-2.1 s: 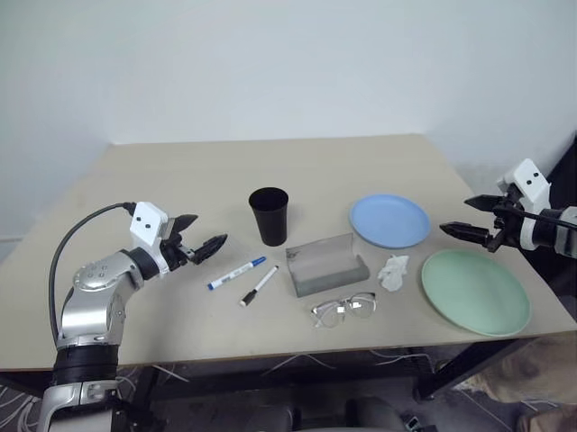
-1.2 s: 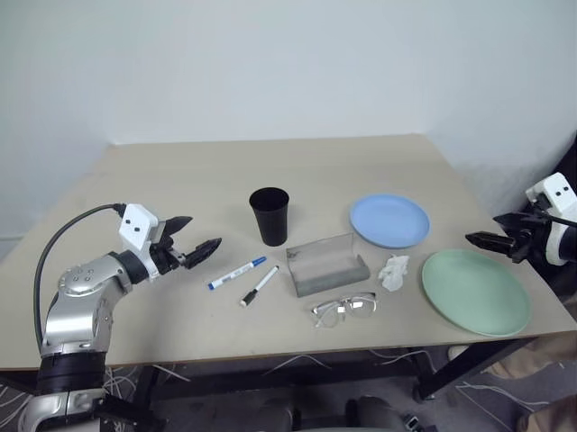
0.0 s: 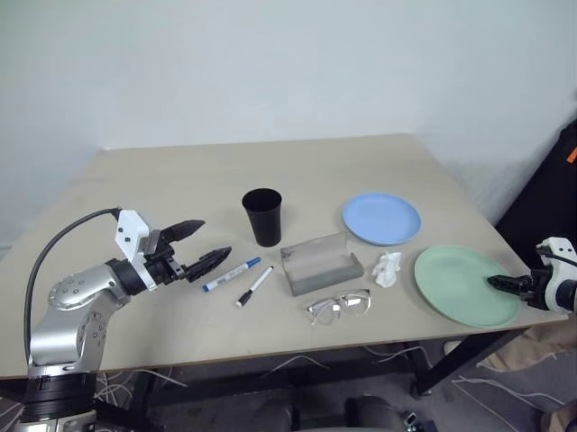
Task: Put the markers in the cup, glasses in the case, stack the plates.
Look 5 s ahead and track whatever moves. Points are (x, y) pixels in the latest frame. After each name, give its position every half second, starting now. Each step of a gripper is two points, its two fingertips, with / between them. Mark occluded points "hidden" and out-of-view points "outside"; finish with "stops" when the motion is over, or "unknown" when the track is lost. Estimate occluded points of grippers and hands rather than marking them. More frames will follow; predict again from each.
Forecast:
green plate: (468, 286) (460, 272) (439, 236) (405, 219) (382, 212) (377, 214) stops
right gripper: (487, 279)/(493, 287) (491, 267)/(494, 273) (473, 234)/(477, 239) (438, 212)/(441, 220) (414, 203)/(417, 214) (401, 203)/(405, 212) (391, 208)/(393, 216) (393, 234)/(381, 246) (391, 253)/(372, 268) (384, 259)/(368, 272) (377, 260)/(371, 265)

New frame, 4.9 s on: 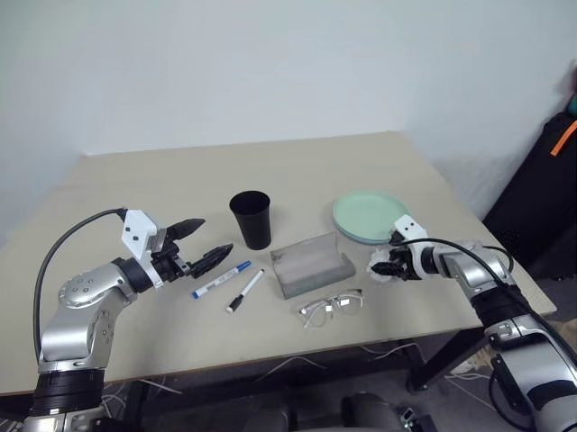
crumpled white tissue: (381, 266) (375, 250) (377, 198) (384, 203) (392, 220) stops
left gripper: (206, 220)/(234, 244) (205, 217)/(233, 242) (208, 216)/(236, 240) (229, 218)/(256, 244) (261, 219)/(287, 251) (304, 246)/(325, 275) (329, 269)/(347, 297) (324, 282)/(336, 305) (329, 284)/(341, 305) (335, 288)/(342, 297) (336, 285)/(341, 292)
right gripper: (376, 264)/(371, 268) (379, 246)/(374, 250) (376, 197)/(374, 206) (393, 193)/(385, 206) (421, 191)/(406, 215) (429, 206)/(418, 235) (435, 220)/(426, 250) (438, 224)/(426, 254) (440, 225)/(427, 254) (441, 223)/(427, 252) (442, 220)/(427, 250)

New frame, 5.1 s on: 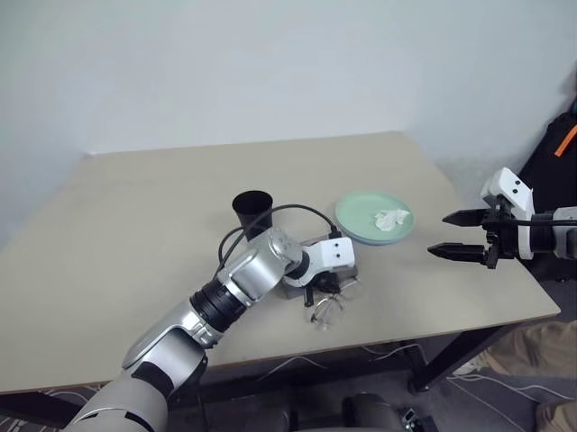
clear-framed glasses: (336, 302) (340, 306) (340, 306) (340, 306) (339, 304) (332, 277) (322, 241) (322, 260) (320, 273) stops
left gripper: (335, 284)/(341, 291) (335, 274)/(344, 292) (335, 282)/(345, 301) (337, 292)/(345, 306) (339, 294)/(344, 301) (330, 268)/(334, 273) (317, 232)/(320, 236) (318, 252)/(323, 258) (318, 266)/(325, 274) (324, 220)/(335, 239) (320, 228)/(324, 234)
right gripper: (442, 220)/(427, 249) (440, 217)/(425, 247) (439, 216)/(424, 246) (438, 220)/(423, 249) (438, 221)/(423, 250) (437, 218)/(421, 247) (435, 215)/(419, 244) (435, 215)/(419, 245) (435, 212)/(419, 241) stops

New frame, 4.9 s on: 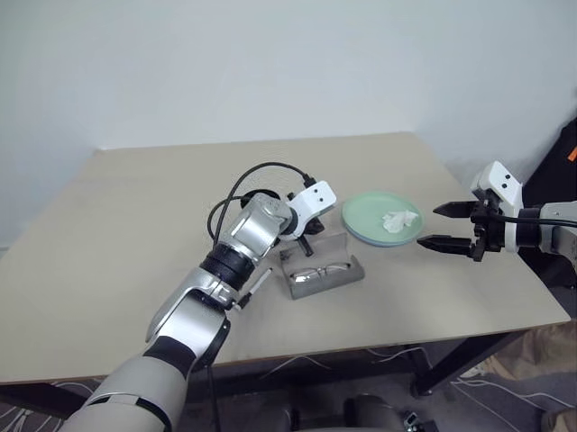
grey glasses case: (320, 267) (322, 273) (324, 277) stops
black-capped marker: (252, 290) hidden hidden (252, 290) (252, 290) (252, 290) (252, 290) (252, 290) (254, 291) (259, 293) (288, 254)
left gripper: (320, 224)/(325, 229) (317, 246)/(322, 251) (315, 258)/(320, 263) (288, 245)/(302, 263) (276, 249)/(292, 273) (274, 251)/(290, 275) (264, 252)/(281, 275) (265, 259)/(283, 283) (272, 270)/(285, 288) (273, 276)/(278, 281) (298, 238)/(302, 242)
right gripper: (433, 211)/(417, 240) (432, 210)/(416, 239) (430, 210)/(413, 239) (428, 211)/(411, 240) (423, 210)/(408, 240) (421, 211)/(407, 242) (417, 214)/(403, 245) stops

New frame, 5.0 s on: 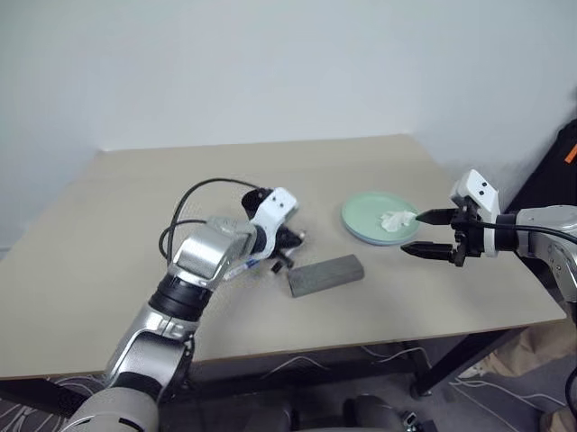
black-capped marker: (288, 254) (293, 166) (278, 172) hidden hidden hidden hidden hidden hidden hidden hidden
blue-capped marker: (229, 278) (229, 278) (234, 275) (235, 274) (235, 274) (235, 274) (235, 274) (237, 274) (243, 271) (260, 227) (272, 173)
left gripper: (298, 238)/(302, 242) (294, 142)/(300, 146) (277, 149)/(283, 153) (267, 172)/(274, 180) (257, 204)/(266, 219) (246, 237)/(258, 258) (241, 251)/(252, 273) (243, 256)/(254, 275) (253, 261)/(259, 268) (268, 214)/(274, 220) (274, 152)/(283, 158)

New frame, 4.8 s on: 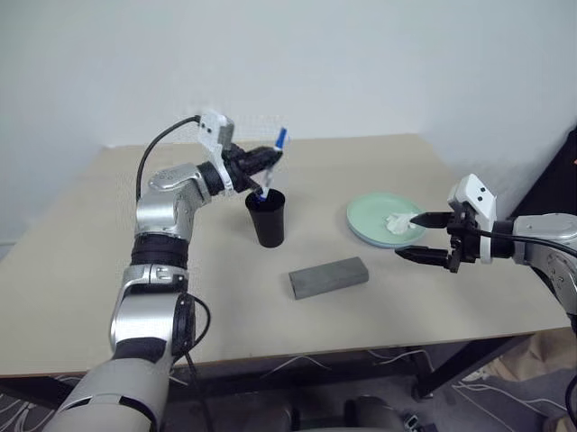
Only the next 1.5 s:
blue-capped marker: (272, 166) (273, 185) (273, 205) (273, 217)
left gripper: (277, 149)/(283, 154) (271, 156)/(284, 163) (264, 163)/(285, 172) (257, 166)/(285, 176)

